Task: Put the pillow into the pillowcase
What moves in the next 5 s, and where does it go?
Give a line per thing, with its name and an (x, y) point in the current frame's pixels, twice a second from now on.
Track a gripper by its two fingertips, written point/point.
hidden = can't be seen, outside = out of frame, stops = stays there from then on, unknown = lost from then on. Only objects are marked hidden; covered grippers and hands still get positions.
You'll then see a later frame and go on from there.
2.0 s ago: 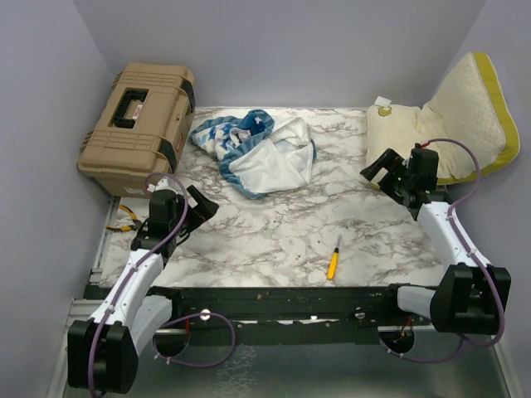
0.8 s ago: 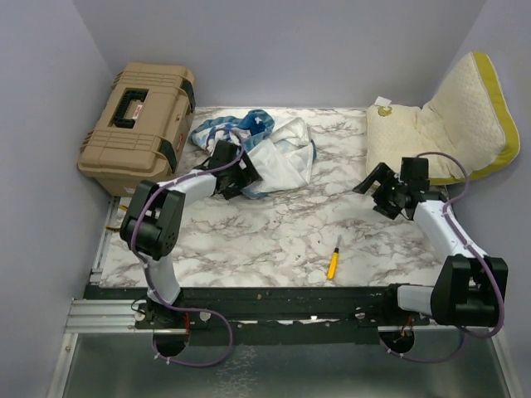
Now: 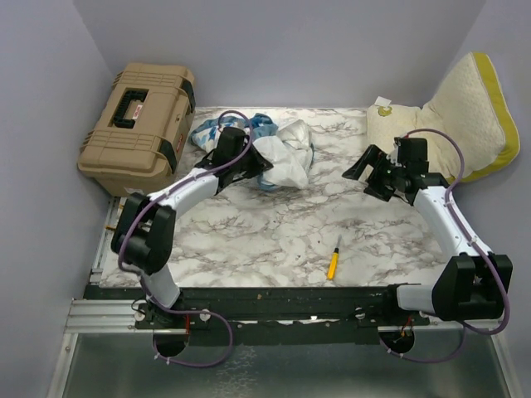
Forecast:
white pillowcase with blue trim: (259, 150) (272, 199) (268, 203) (267, 204) (259, 202) (248, 195) (249, 179) (250, 177) (250, 177) (252, 177) (260, 180)
robot's left gripper: (272, 166)/(272, 166) (256, 221)/(276, 218) (260, 203)/(283, 202) (289, 206)/(298, 207) (254, 176)/(254, 176) (198, 196)/(198, 196) (200, 195)/(200, 195) (195, 208)/(216, 195) (210, 215)/(230, 203) stops
robot's right gripper: (345, 174)/(365, 190) (334, 163)/(352, 176) (328, 193)/(347, 206) (332, 200)/(353, 213) (323, 199)/(343, 211) (291, 217)/(306, 225) (287, 139)/(288, 140) (311, 166)/(332, 173) (298, 191)/(310, 199) (297, 184)/(297, 184) (331, 204)/(341, 207)

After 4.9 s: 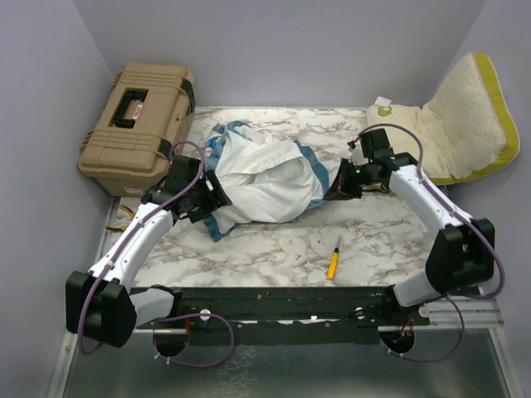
white pillowcase with blue trim: (259, 180) (262, 182) (260, 188) (258, 193) stops
cream pillow with yellow edge: (448, 133) (448, 133) (448, 133) (448, 133) (448, 133) (448, 133) (426, 141) (379, 167) (349, 187) (364, 191) (361, 198)
robot's left gripper: (212, 213)/(231, 203) (215, 228)/(234, 218) (224, 236)/(224, 236) (212, 244)/(231, 232) (224, 211)/(243, 202) (226, 210)/(245, 202) (224, 213)/(243, 205) (230, 207)/(248, 197) (259, 190)/(276, 177) (301, 192)/(305, 191) (297, 197)/(297, 197)
robot's right gripper: (326, 198)/(326, 198) (329, 208)/(349, 214) (319, 208)/(337, 215) (323, 194)/(342, 200) (353, 178)/(375, 193) (375, 169)/(388, 187) (370, 162)/(370, 162) (331, 162)/(333, 166) (327, 150)/(336, 164) (331, 146)/(346, 159) (334, 131)/(352, 141)

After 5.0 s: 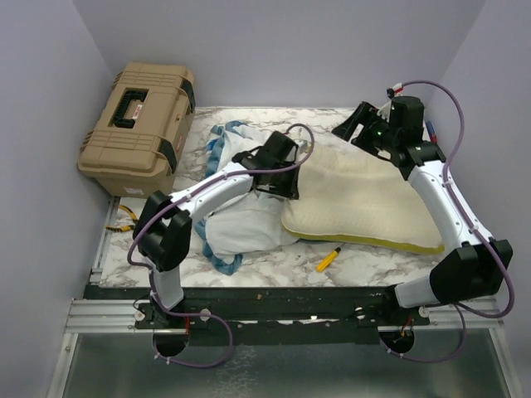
white pillowcase with blue trim: (257, 196) (247, 197) (247, 197) (247, 197) (247, 197) (247, 197) (247, 199) (247, 200) (252, 201) stops
cream pillow with yellow edge: (361, 198) (337, 197) (334, 195) (332, 195) (337, 196) (348, 208) (354, 213) (358, 215) (382, 204) (398, 213) (404, 217)
yellow-handled screwdriver: (332, 256) (330, 256) (334, 260) (333, 260) (333, 258) (331, 255) (332, 259) (333, 270) stops
robot's left gripper: (296, 196)/(296, 196) (249, 179)/(273, 181) (227, 192)/(254, 190) (225, 200)/(252, 197) (230, 202)/(255, 198) (254, 209)/(278, 205) (266, 222)/(289, 219) (275, 240)/(292, 238) (285, 213)/(305, 213) (254, 180)/(280, 184) (276, 185)/(297, 200)
robot's right gripper: (333, 131)/(351, 141) (321, 129)/(336, 133) (303, 128)/(318, 130) (282, 144)/(296, 143) (294, 151)/(294, 151) (299, 152)/(320, 152) (285, 158)/(303, 157) (296, 166)/(297, 166) (338, 132)/(339, 132) (370, 144)/(371, 144) (385, 149)/(386, 149)

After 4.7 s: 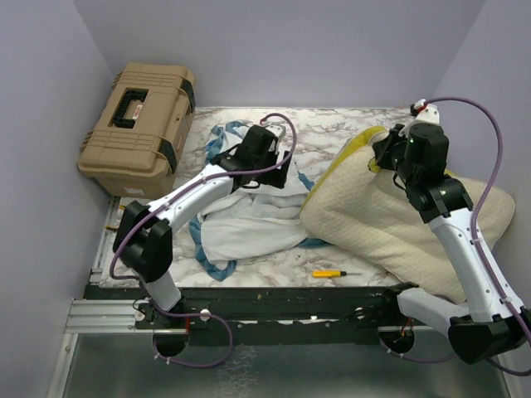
white pillowcase with blue trim: (253, 201) (254, 201) (254, 199) (252, 197) (251, 200) (254, 208) stops
cream pillow with yellow edge: (403, 216) (404, 218) (402, 219) (398, 219) (393, 214) (393, 208) (403, 205) (411, 205) (409, 205) (405, 206) (403, 206)
robot's left gripper: (261, 172)/(285, 180) (273, 188)/(291, 204) (286, 161)/(288, 162) (250, 139)/(267, 142) (209, 215)/(230, 216) (255, 246)/(272, 243) (254, 186)/(276, 189) (278, 173)/(297, 180) (290, 172)/(290, 172) (269, 142)/(284, 147) (266, 160)/(282, 168)
robot's right gripper: (380, 145)/(381, 145) (389, 151)/(390, 151) (389, 151)/(390, 151) (373, 149)/(374, 149) (363, 150)/(364, 150) (377, 128)/(378, 128) (394, 131)/(396, 131) (410, 130)/(412, 130) (408, 131)/(409, 131) (393, 131)/(395, 132) (392, 132)/(393, 132)

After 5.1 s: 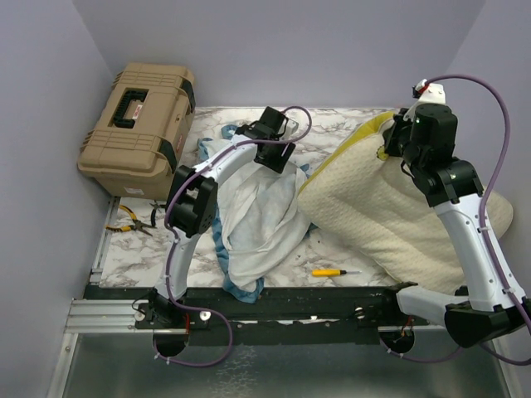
white pillowcase with blue trim: (256, 210) (253, 204) (256, 191) (260, 189) (260, 191) (259, 190) (261, 190) (261, 189) (261, 188) (260, 186) (260, 182)
cream pillow with yellow edge: (402, 206) (386, 204) (367, 193) (360, 184) (364, 186) (370, 192) (375, 200) (376, 200) (367, 187) (364, 190) (363, 188)
robot's left gripper: (267, 163)/(282, 171) (275, 157)/(275, 157) (277, 120)/(277, 120) (271, 128)/(271, 128) (270, 141)/(270, 141) (262, 140)/(279, 143) (273, 143)/(274, 143) (265, 134)/(265, 134) (267, 133)/(267, 133) (267, 126)/(267, 126) (277, 123)/(277, 123)
robot's right gripper: (390, 133)/(391, 133) (372, 130)/(373, 130) (345, 117)/(346, 117) (349, 100)/(350, 100) (352, 102)/(353, 102) (362, 110)/(363, 110) (366, 120)/(367, 121) (369, 119)/(370, 119) (362, 103)/(363, 103) (346, 110)/(347, 110) (345, 99)/(346, 99)

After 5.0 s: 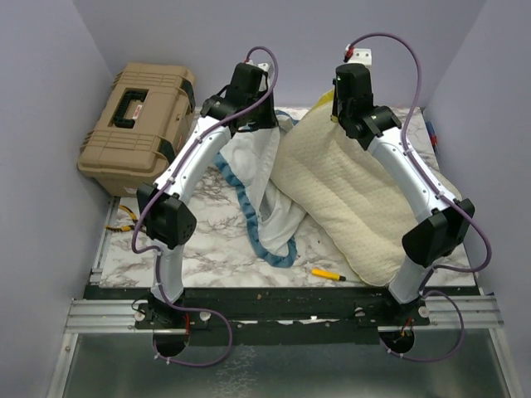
white pillowcase with blue trim: (260, 182) (257, 162) (252, 171) (246, 188) (243, 198) (243, 204) (251, 202) (257, 200) (253, 199) (249, 199) (249, 202)
cream pillow with yellow edge: (363, 188) (357, 157) (346, 169) (332, 190) (326, 201) (324, 206) (329, 203) (332, 201) (330, 204) stops
robot's left gripper: (277, 123)/(277, 123) (286, 115)/(286, 115) (267, 122)/(267, 122) (265, 126)/(265, 126) (267, 134)/(267, 134) (276, 131)/(276, 131) (289, 145)/(289, 145) (292, 157)/(296, 156) (256, 140)/(270, 133) (262, 127)/(279, 122) (281, 137)/(281, 137)
robot's right gripper: (345, 99)/(346, 100) (335, 73)/(336, 73) (327, 94)/(328, 94) (294, 128)/(294, 128) (278, 149)/(279, 149) (272, 155)/(272, 155) (274, 136)/(275, 136) (286, 133)/(286, 133) (286, 138)/(286, 138) (284, 147)/(284, 148) (283, 149)/(283, 150)

